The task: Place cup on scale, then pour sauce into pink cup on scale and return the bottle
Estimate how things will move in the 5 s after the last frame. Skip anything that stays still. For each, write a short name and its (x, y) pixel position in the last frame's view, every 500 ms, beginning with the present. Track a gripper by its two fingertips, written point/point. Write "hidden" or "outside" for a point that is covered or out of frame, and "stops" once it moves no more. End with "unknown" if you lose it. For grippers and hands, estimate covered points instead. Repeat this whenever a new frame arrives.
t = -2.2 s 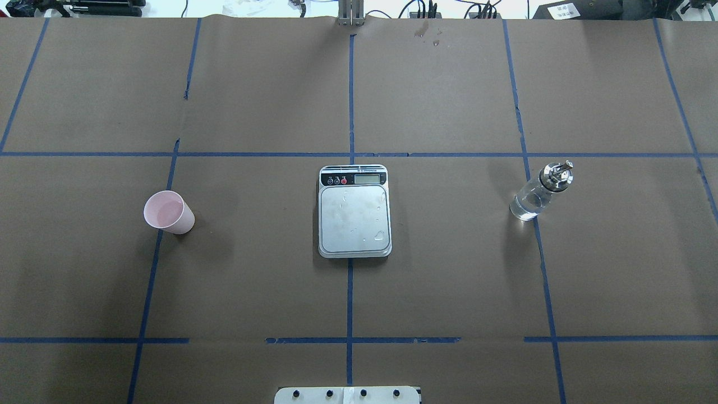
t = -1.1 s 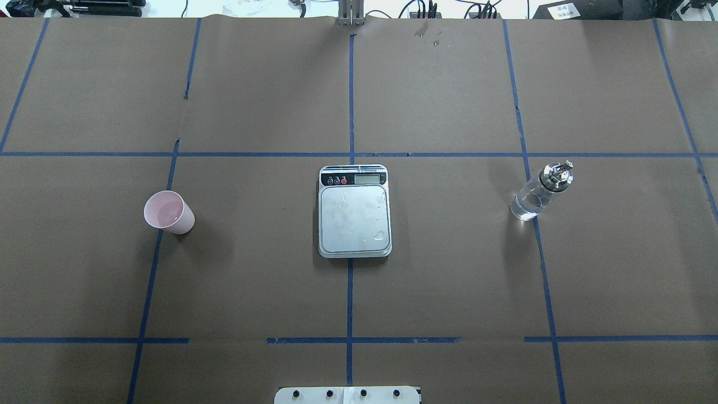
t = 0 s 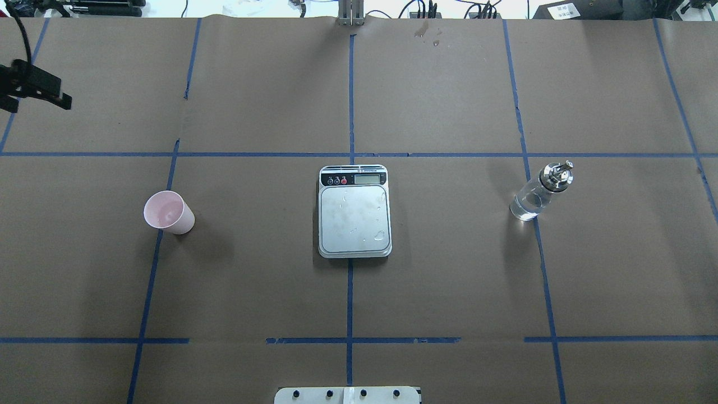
pink cup: (169, 212) (169, 212) (169, 212) (169, 212) (169, 212) (172, 212) (178, 206) (188, 185) (214, 178) (239, 171) (268, 166)
robot's left gripper: (18, 108)/(67, 105) (83, 172)/(131, 161) (109, 199)/(154, 187) (120, 210)/(164, 201) (125, 217)/(168, 208) (142, 224)/(172, 218) (159, 216)/(160, 216) (169, 190)/(171, 190) (190, 178)/(191, 178) (221, 179)/(223, 179) (251, 170)/(253, 169)
robot's right gripper: outside outside outside outside outside outside outside outside outside (702, 149)/outside (600, 168)/(654, 173)

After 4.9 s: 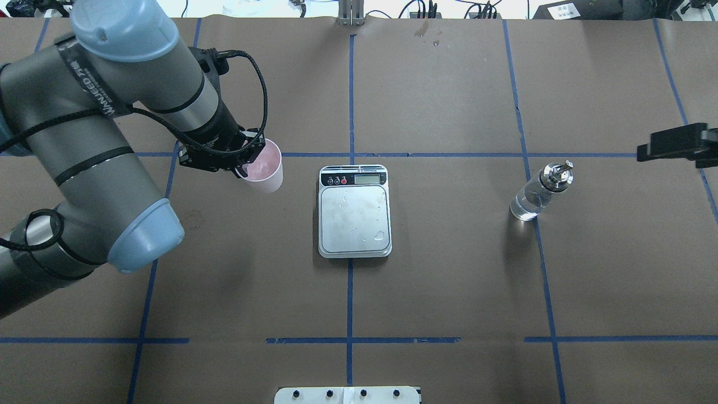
pink cup: (261, 165) (309, 176) (338, 184) (353, 193) (355, 203) stops
robot's left gripper: (247, 171)/(249, 171) (291, 180)/(292, 180) (327, 186)/(328, 185) (335, 200)/(337, 199) (332, 211)/(344, 207) (299, 202)/(340, 190) (256, 168)/(304, 159) (207, 147)/(257, 142) (157, 136)/(209, 137) (138, 126)/(190, 128) (135, 124)/(187, 125)
robot's right gripper: (615, 162)/(669, 168) (553, 185)/(607, 188) (529, 194)/(581, 196) (530, 195)/(581, 197) (531, 194)/(581, 195) (529, 195)/(579, 196) (522, 201)/(568, 201) (528, 204)/(571, 203) (527, 205)/(570, 204) (519, 204)/(561, 202) (516, 199)/(558, 196)

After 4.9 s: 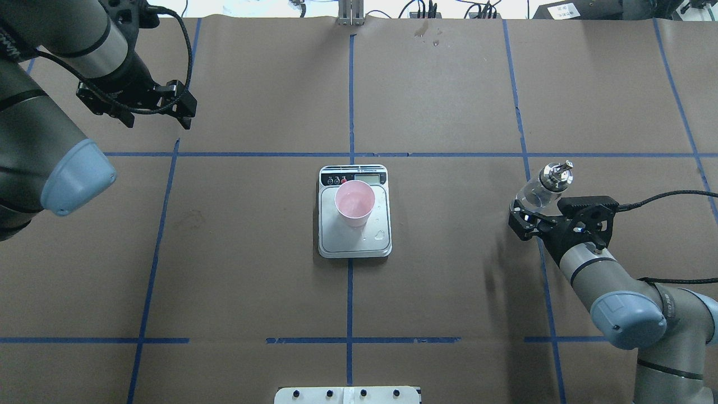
clear glass bottle with metal spout: (541, 192) (541, 191) (540, 188) (539, 181) (540, 164) (529, 151) (517, 137) (493, 144) (479, 149) (466, 160) (453, 167)
robot's left gripper: (135, 124)/(187, 126) (135, 124)/(187, 126) (136, 124)/(188, 126) (136, 125)/(188, 127) (135, 123)/(187, 125) (128, 116)/(181, 117) (81, 92)/(134, 101) outside/(41, 84) outside outside outside
robot's right gripper: (516, 200)/(558, 197) (515, 192)/(558, 190) (513, 186)/(553, 184) (514, 177)/(543, 176) (510, 158)/(540, 154) (502, 140)/(534, 132) (494, 138)/(526, 124) (477, 146)/(506, 126) (468, 148)/(495, 128) (460, 162)/(483, 142) (448, 168)/(466, 149)

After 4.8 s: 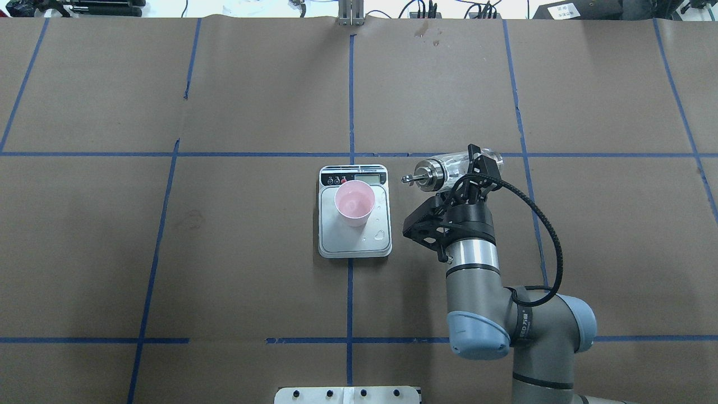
clear glass bottle with metal spout: (455, 169) (449, 164) (443, 159) (442, 155) (442, 152) (442, 151) (441, 151) (440, 151) (438, 150) (434, 149) (430, 147)
robot's right gripper: (451, 166)/(471, 147) (441, 163)/(457, 145) (440, 154)/(452, 135) (443, 148)/(449, 129) (446, 146)/(447, 127) (446, 146)/(447, 127) (446, 145)/(447, 126) (445, 145)/(446, 126) (438, 145)/(441, 126) (433, 148)/(441, 130) (424, 143)/(444, 124)

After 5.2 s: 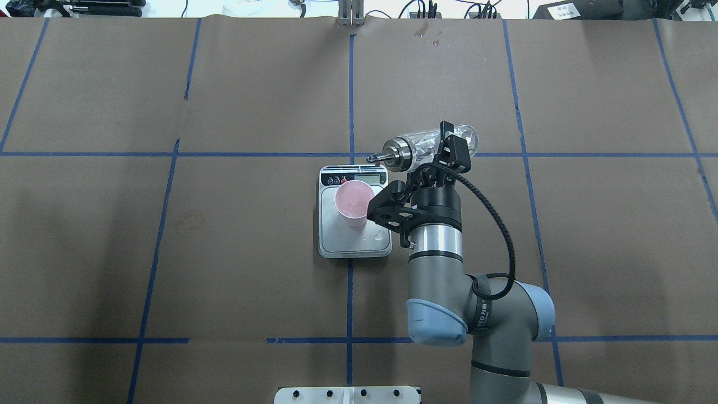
clear glass bottle with metal spout: (429, 147) (471, 149) (514, 150) (546, 152) (546, 157) (546, 167) (544, 171) (547, 174) (550, 173) (550, 175) (549, 180)
robot's right gripper: (430, 142)/(454, 122) (465, 141)/(500, 126) (491, 152)/(525, 148) (520, 150)/(554, 152) (521, 155)/(551, 159) (525, 161)/(555, 163) (524, 171)/(554, 172) (527, 172)/(557, 173) (529, 170)/(559, 171) (529, 173)/(559, 174) (528, 177)/(557, 177)

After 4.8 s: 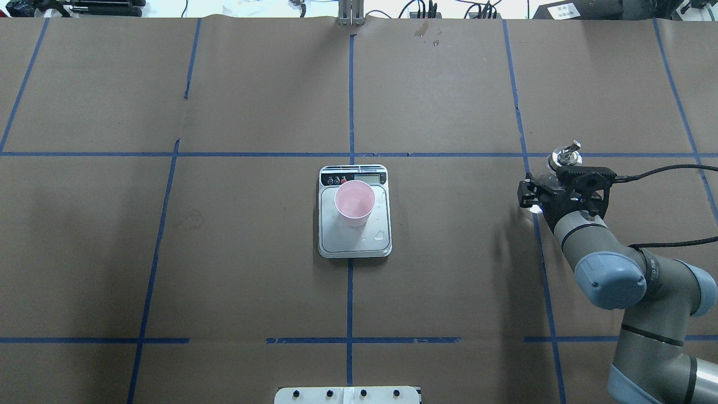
clear glass bottle with metal spout: (550, 178) (547, 182) (546, 184) (551, 191) (553, 196) stops
robot's right gripper: (529, 175)/(559, 176) (526, 178)/(556, 179) (521, 180)/(564, 181) (535, 194)/(579, 195) (528, 216)/(572, 215) (542, 239)/(587, 236) (581, 250)/(635, 246) (642, 208)/(703, 196) outside outside outside

